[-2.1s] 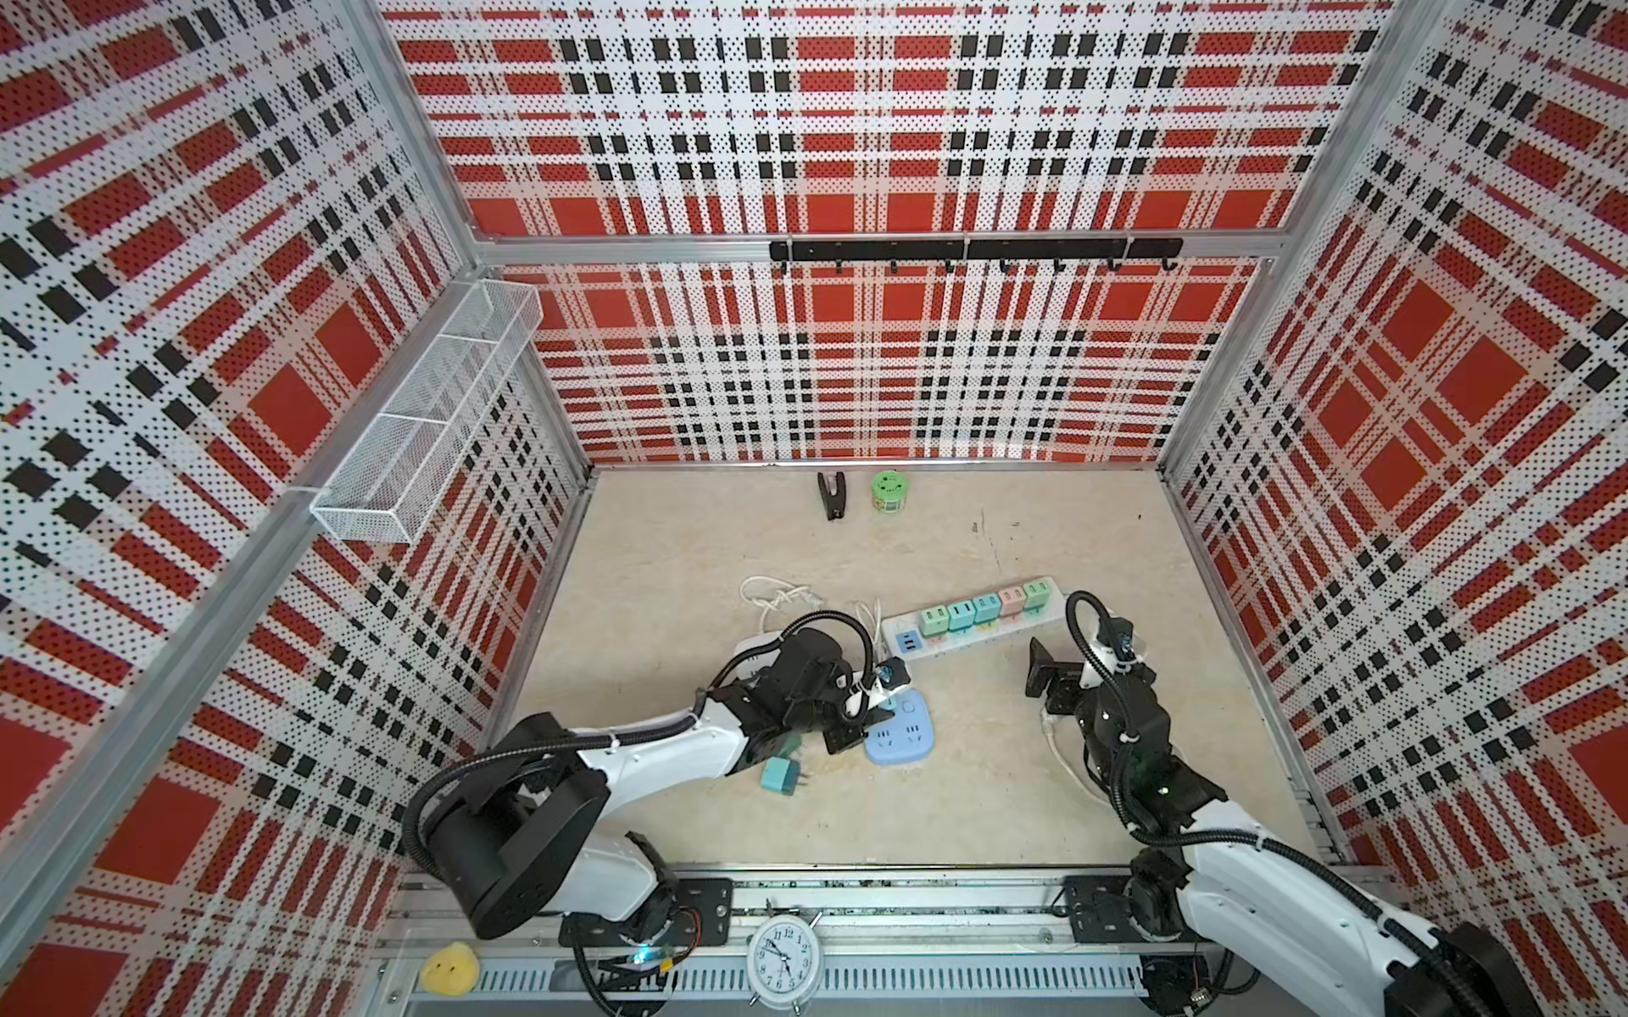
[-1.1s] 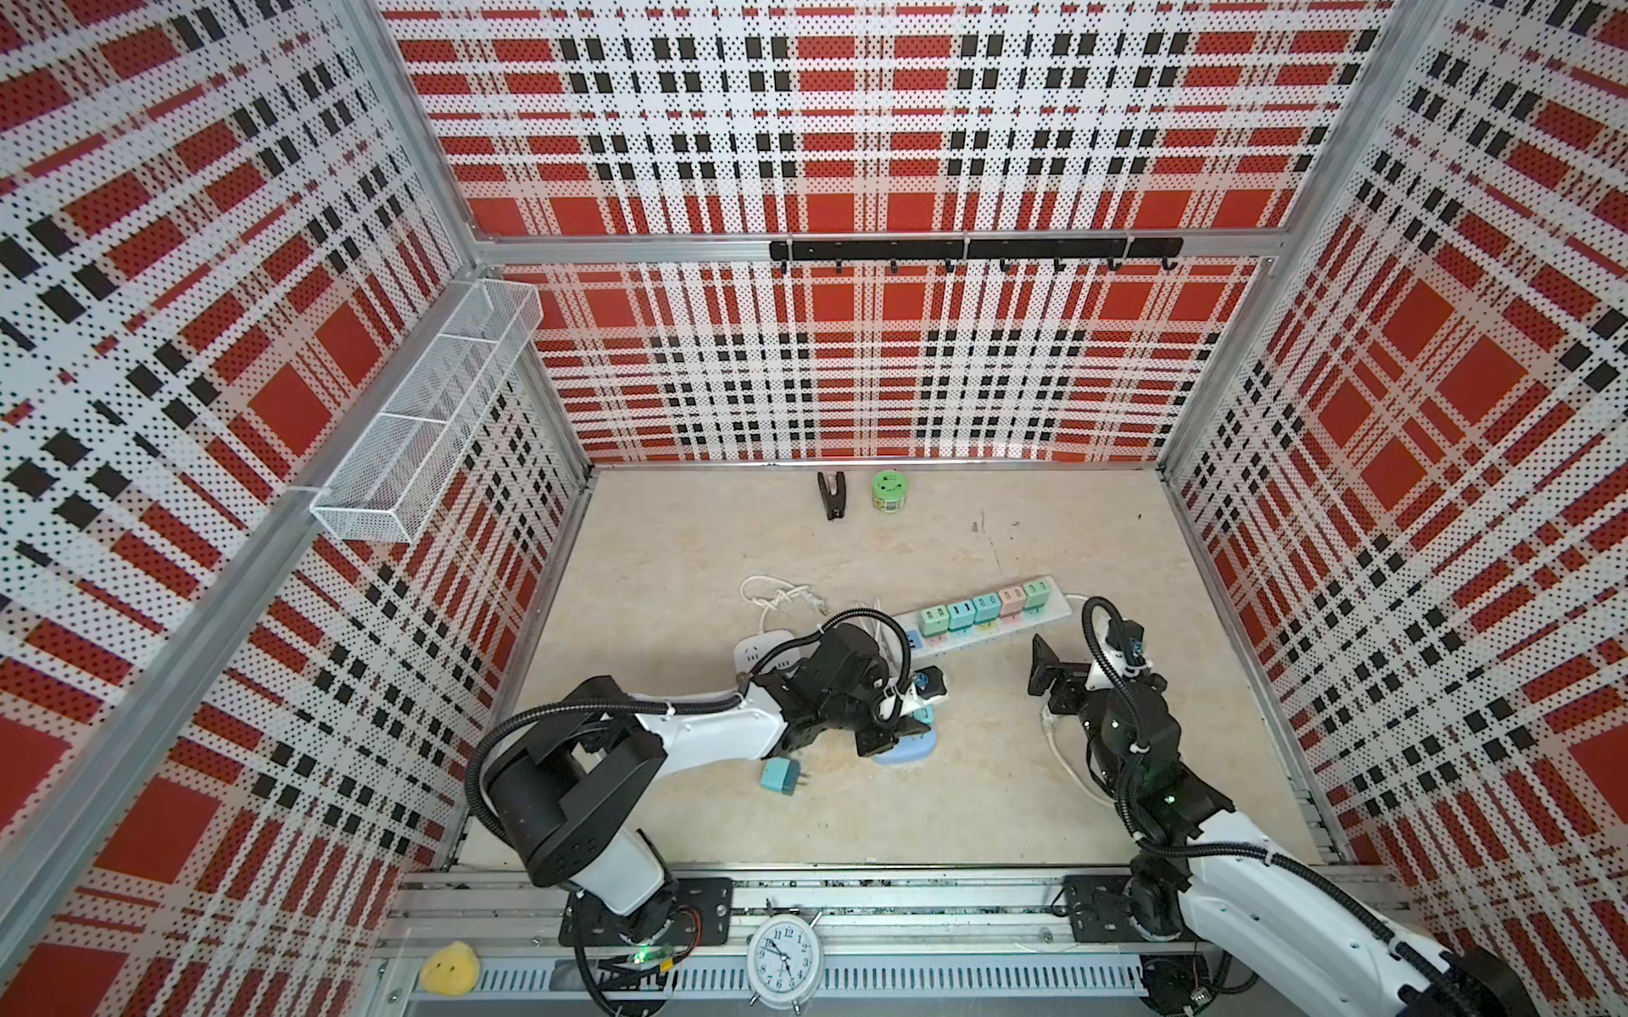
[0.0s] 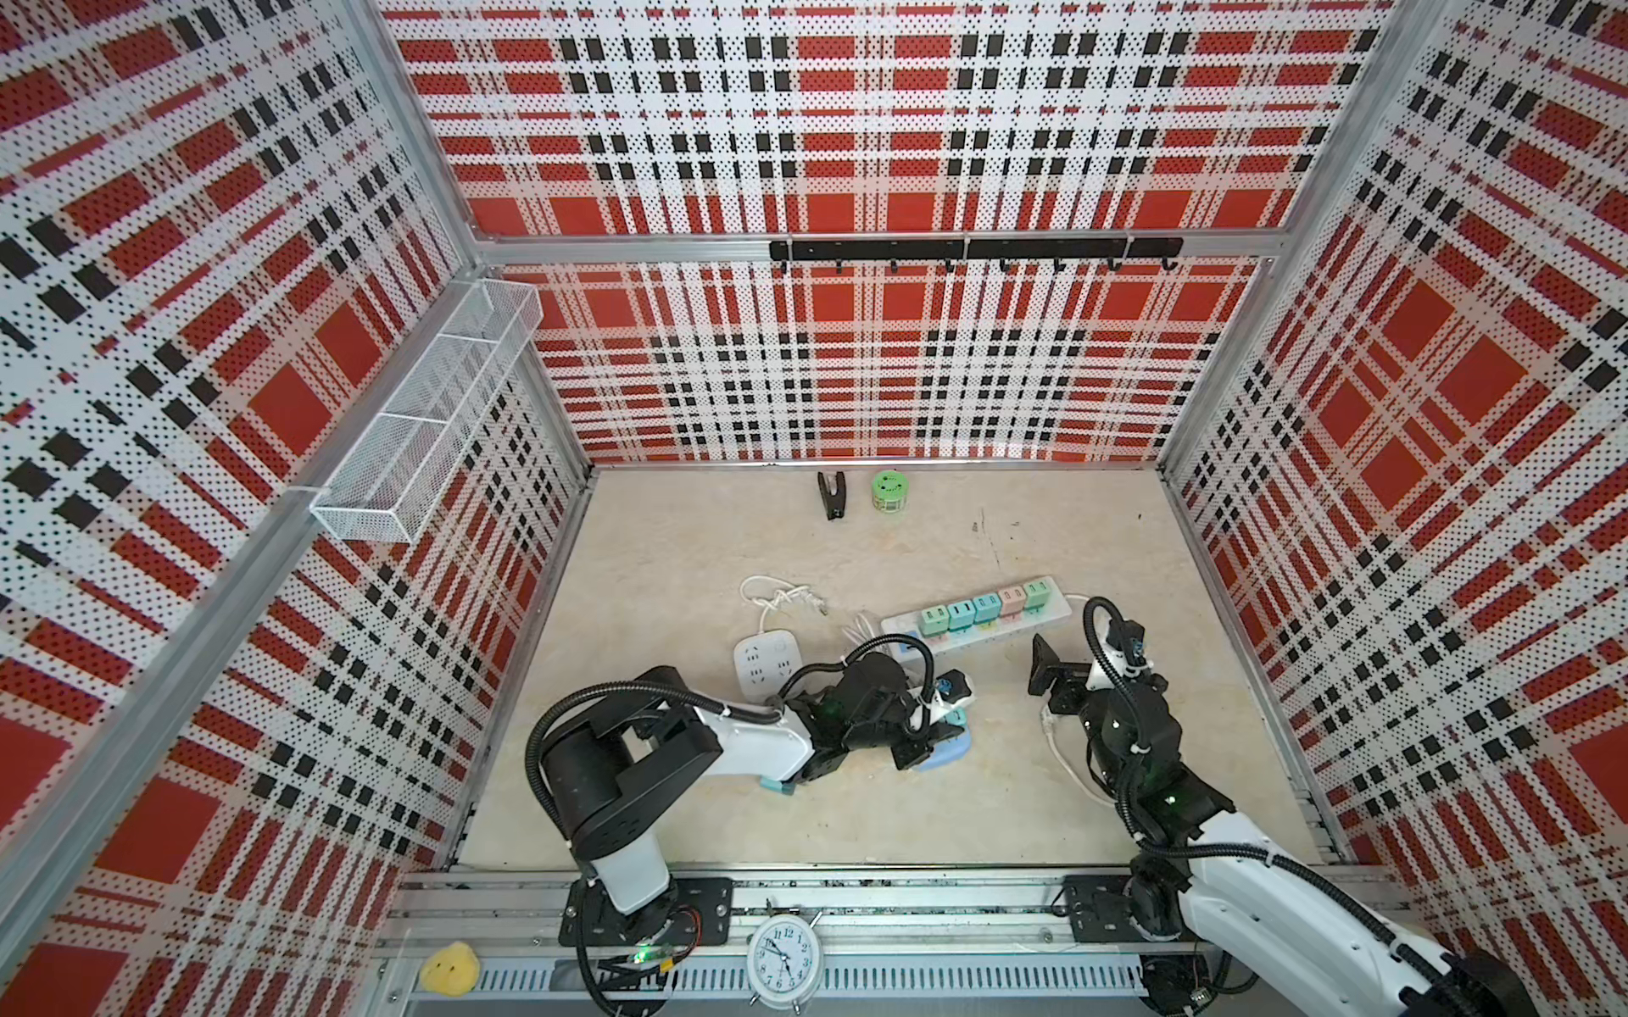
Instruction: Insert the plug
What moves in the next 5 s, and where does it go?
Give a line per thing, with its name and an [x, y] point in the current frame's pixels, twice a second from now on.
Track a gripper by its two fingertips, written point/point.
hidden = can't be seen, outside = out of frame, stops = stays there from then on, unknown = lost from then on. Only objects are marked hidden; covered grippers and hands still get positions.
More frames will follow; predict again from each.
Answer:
robot's left gripper: [953, 714]/[958, 729] [954, 712]/[961, 727] [922, 697]/[949, 759] [803, 581]/[859, 621] [751, 570]/[813, 590] [676, 590]/[739, 584] [690, 597]/[750, 586] [683, 602]/[742, 591] [679, 603]/[739, 592] [679, 603]/[738, 592] [665, 606]/[719, 577]
robot's right gripper: [1039, 637]/[1103, 641] [1038, 638]/[1101, 642] [1038, 639]/[1102, 643] [996, 612]/[1042, 604] [856, 649]/[891, 612] [782, 746]/[811, 701] [764, 775]/[788, 732] [755, 791]/[777, 750] [771, 817]/[794, 769] [768, 802]/[786, 768] [792, 790]/[807, 765]

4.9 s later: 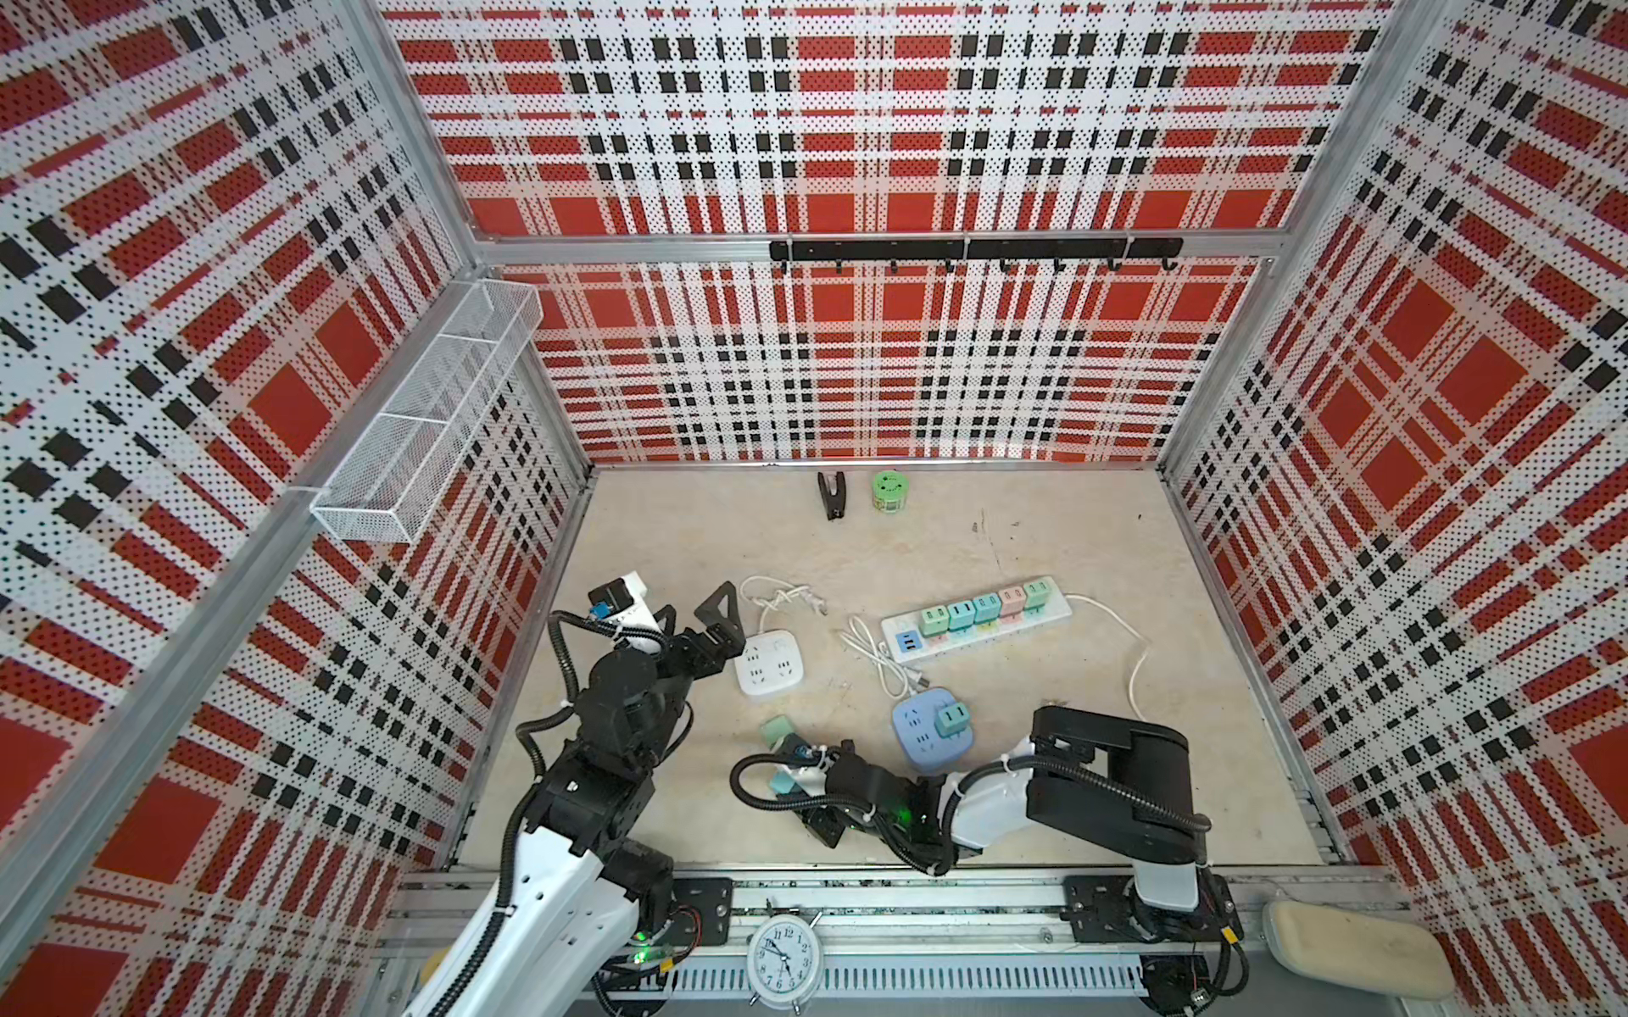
teal plug adapter: [786, 781] [831, 736] [879, 675] [906, 650] [903, 644] [905, 641] [903, 645] [909, 705] [920, 724] stops
robot's left gripper: [673, 608]/[728, 586] [689, 604]/[739, 585] [785, 594]/[835, 606] [866, 612]/[908, 645] [899, 626]/[930, 661] [918, 638]/[929, 650] [914, 639]/[925, 654] [911, 699]/[919, 717] [926, 721]/[934, 738] stops
robot's right gripper: [781, 794]/[795, 768] [831, 723]/[850, 700] [870, 683]/[891, 661] [889, 661]/[913, 638] [885, 661]/[910, 636] [888, 656]/[914, 632] [900, 676]/[963, 623] [989, 613]/[1058, 593] [1023, 621]/[1087, 618] stops

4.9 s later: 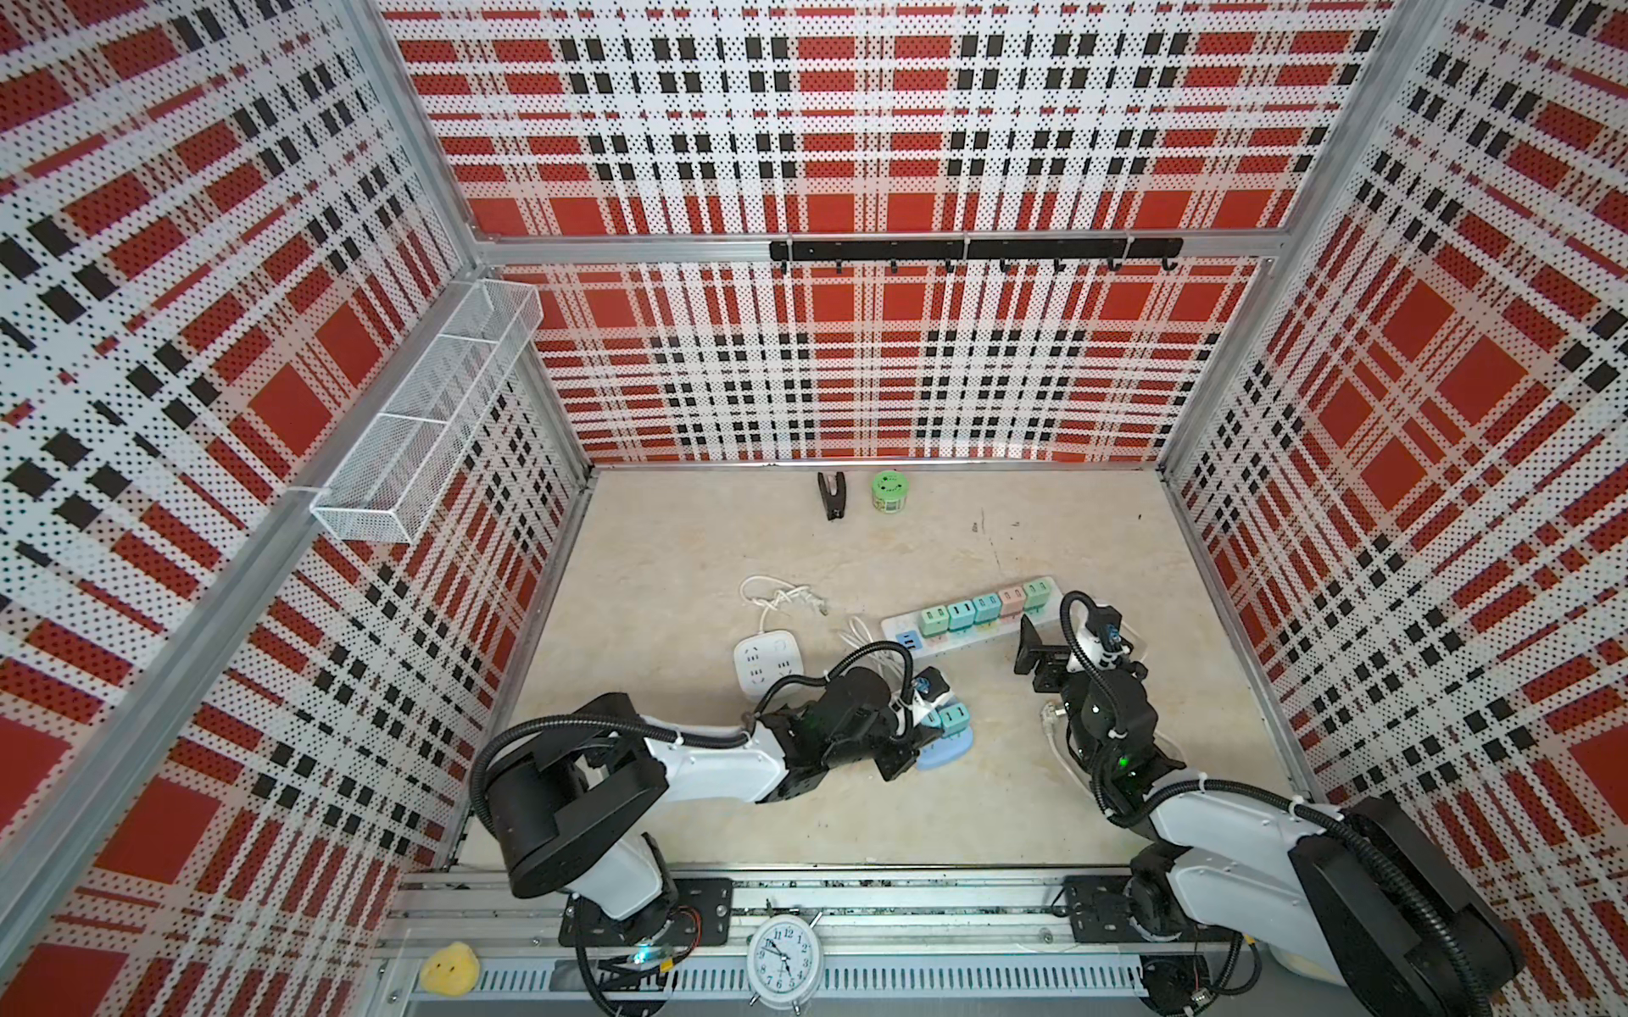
blue square power socket: [936, 730] [939, 730] [939, 730] [947, 726] [955, 719] [959, 715] [961, 714] [977, 720] [1005, 727] stops
teal plug adapter: [954, 717] [956, 712] [956, 712] [965, 706] [973, 698] [976, 697] [979, 697] [992, 702] [1025, 712] [1025, 714] hidden
teal plug adapter: [931, 722] [933, 722] [933, 722] [942, 718] [950, 711] [953, 709] [956, 709] [972, 714] [1002, 722] [1000, 727] hidden
robot's left gripper: [932, 716]/[941, 732] [937, 716]/[946, 732] [935, 717]/[944, 732] [945, 711]/[954, 726] [953, 704]/[962, 719] [955, 703]/[965, 717] [954, 707]/[964, 722] [974, 714]/[984, 729] [1005, 721]/[1014, 736] [969, 672]/[1006, 721] [740, 607]/[800, 598]
robot's right gripper: [1027, 617]/[1090, 620] [1025, 618]/[1088, 620] [1025, 618]/[1088, 620] [1025, 619]/[1088, 621] [1025, 619]/[1088, 621] [1026, 616]/[1089, 619] [1027, 616]/[1089, 620] [1030, 616]/[1092, 620] [1035, 615]/[1097, 622] [1034, 615]/[1095, 621] [946, 612]/[995, 600]

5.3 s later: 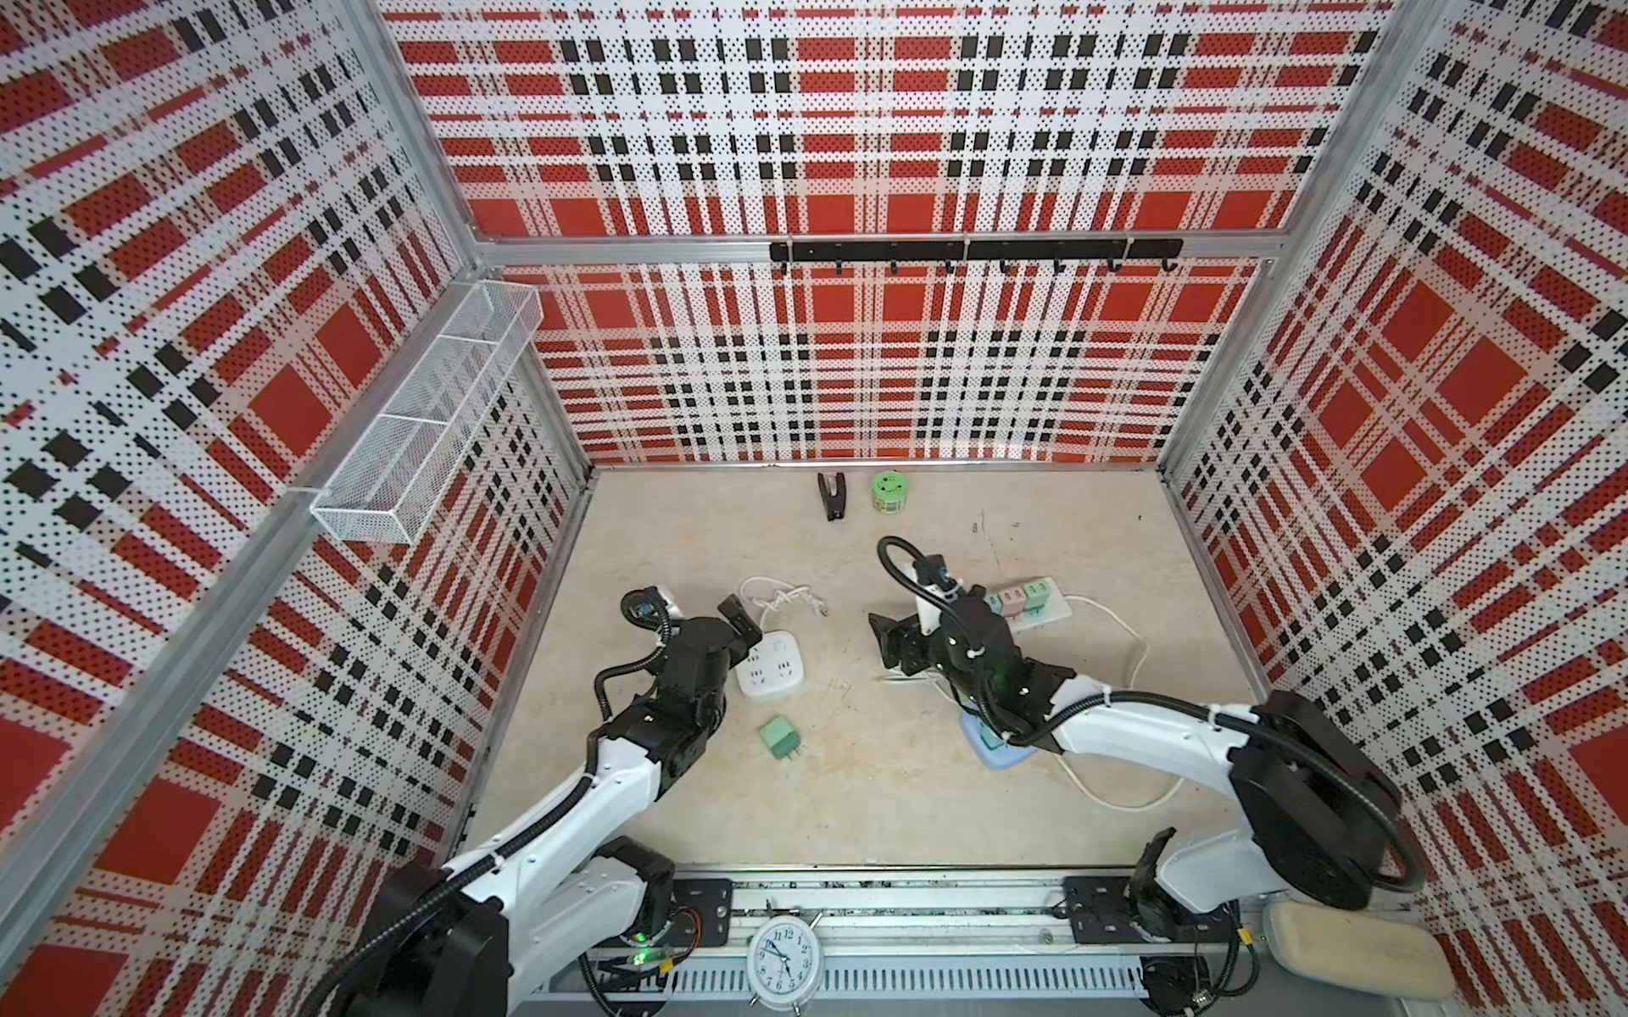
white square power socket: [766, 664] [766, 664] [767, 665] [769, 668] [788, 684] [817, 708] [823, 719] [824, 725] hidden [832, 717] [832, 717]
robot's left gripper: [682, 635]/[732, 599] [655, 645]/[701, 601] [625, 649]/[666, 600] [621, 652]/[661, 603] [619, 651]/[659, 602] [625, 654]/[665, 605] [626, 654]/[665, 605] [626, 654]/[665, 605] [621, 655]/[659, 604] [605, 678]/[638, 621] [608, 676]/[639, 619]
robot's right gripper: [870, 615]/[917, 596] [782, 615]/[830, 591] [747, 600]/[790, 578] [742, 623]/[783, 601] [787, 636]/[821, 619] [821, 652]/[854, 636] [809, 664]/[829, 651] [784, 683]/[817, 655] [766, 727]/[796, 693] [748, 736]/[776, 704] [751, 771]/[777, 738]

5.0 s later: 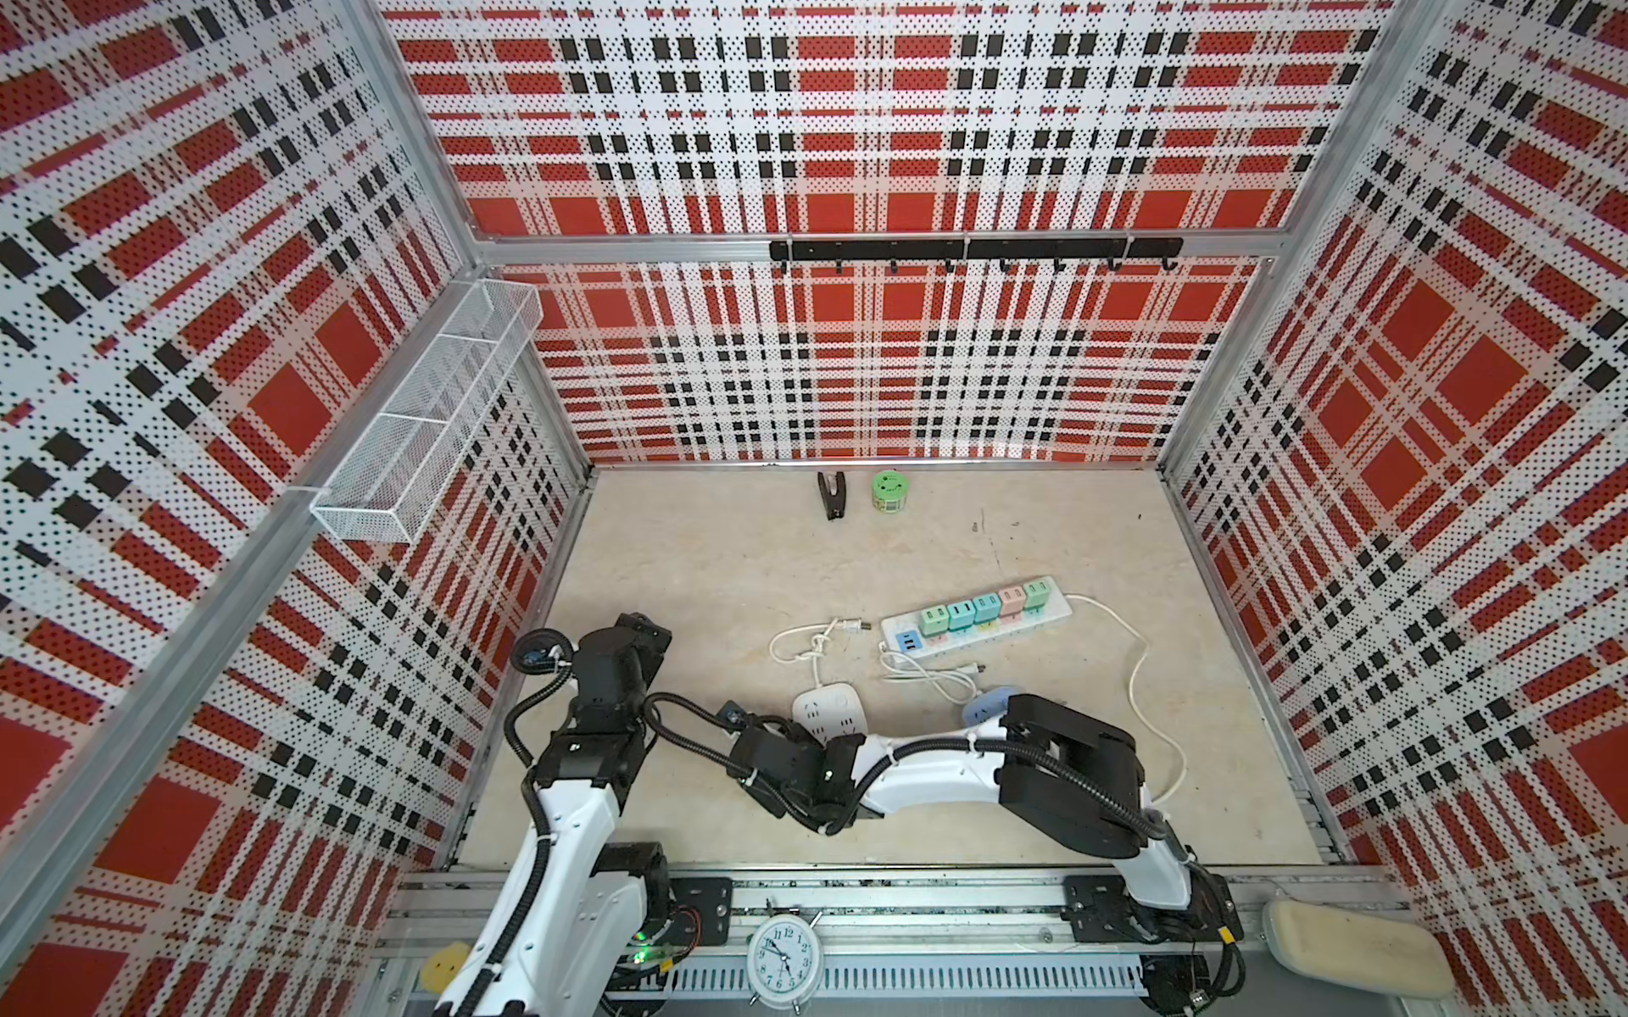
robot's left gripper: [608, 676]/[639, 619] [613, 673]/[643, 616] [613, 671]/[643, 616] [613, 671]/[643, 616] [613, 671]/[643, 615] [614, 669]/[644, 614] [624, 654]/[657, 612] [697, 611]/[734, 592] [844, 608]/[881, 621] [877, 619]/[911, 639] [892, 631]/[910, 644]
robot's right gripper: [751, 771]/[777, 738] [788, 791]/[815, 757] [804, 798]/[843, 762] [808, 795]/[850, 765] [787, 795]/[829, 766] [794, 791]/[822, 771] [802, 784]/[825, 767] [854, 700]/[879, 684] [886, 677]/[910, 658] [880, 663]/[905, 642] [872, 658]/[898, 637]

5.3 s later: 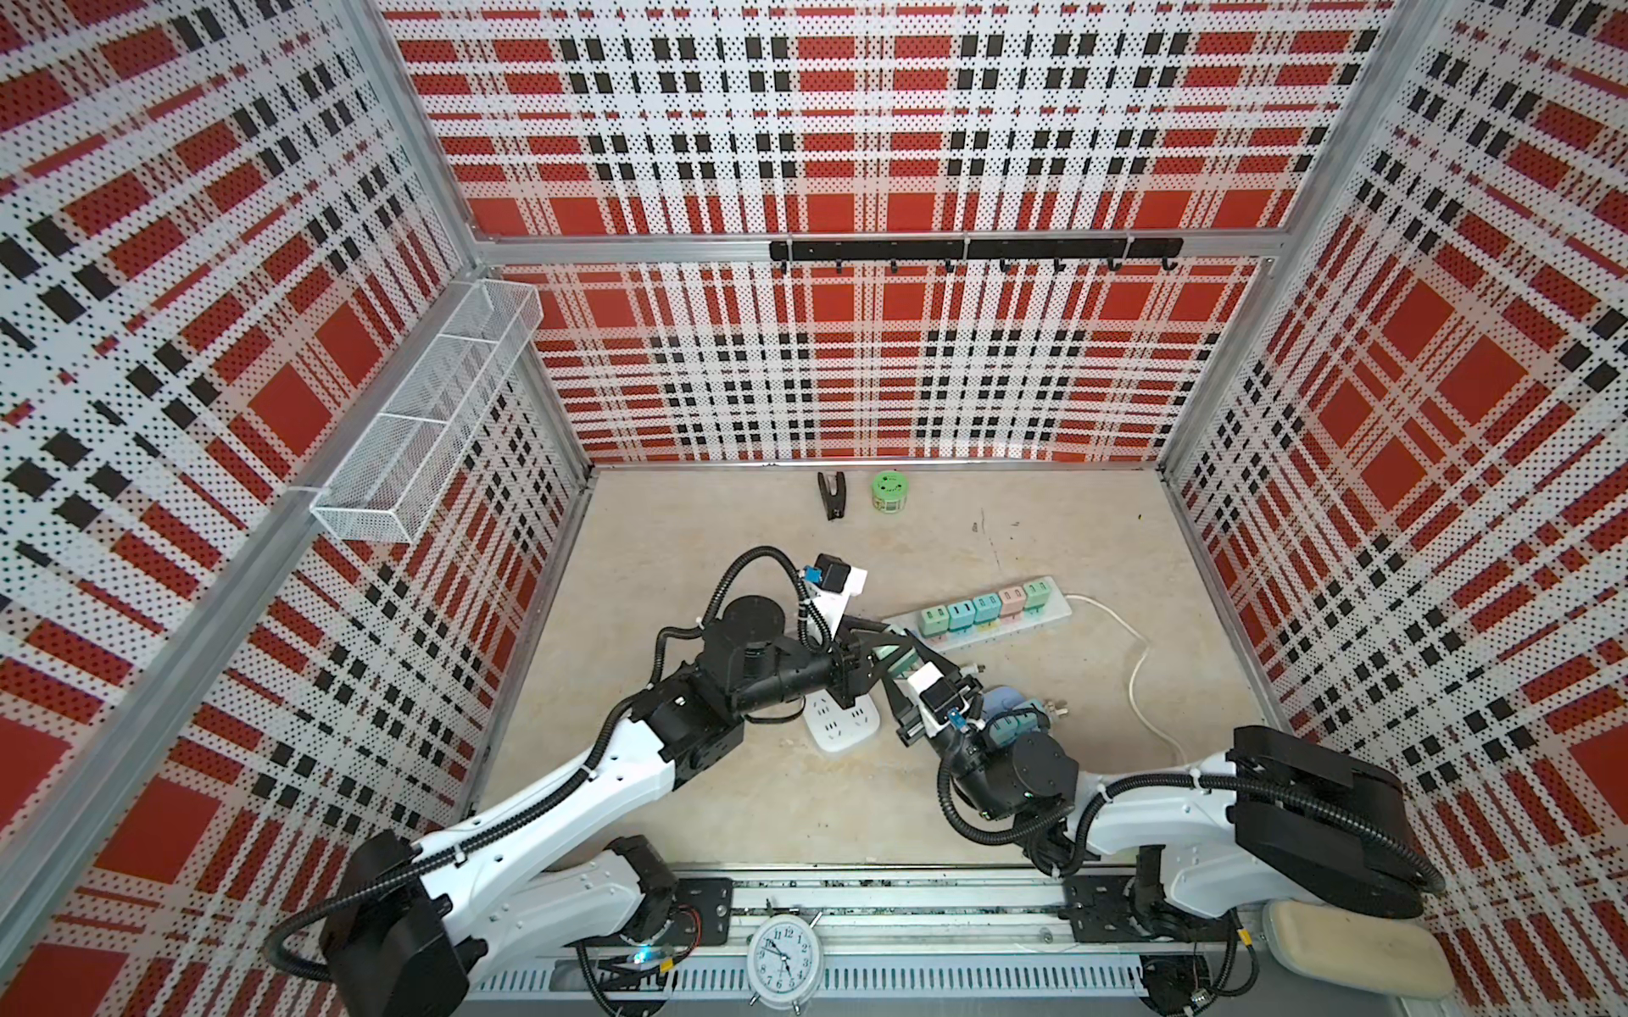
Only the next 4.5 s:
light green plug adapter: [893, 661] [880, 655] [863, 694] [858, 704] [857, 703] [855, 702] [858, 701] [861, 700] hidden hidden
robot's left gripper: [898, 633]/[908, 642] [889, 630]/[900, 642] [873, 669]/[884, 681] [872, 685]/[883, 698] [858, 687]/[869, 700] [860, 685]/[870, 697] [865, 685]/[875, 697] [867, 685]/[878, 697] [877, 686]/[887, 699] [879, 691]/[889, 704]
robot's right gripper: [873, 655]/[900, 634] [886, 682]/[948, 632] [988, 641]/[1057, 617] [1016, 645]/[1081, 636] [1034, 644]/[1101, 643] stops

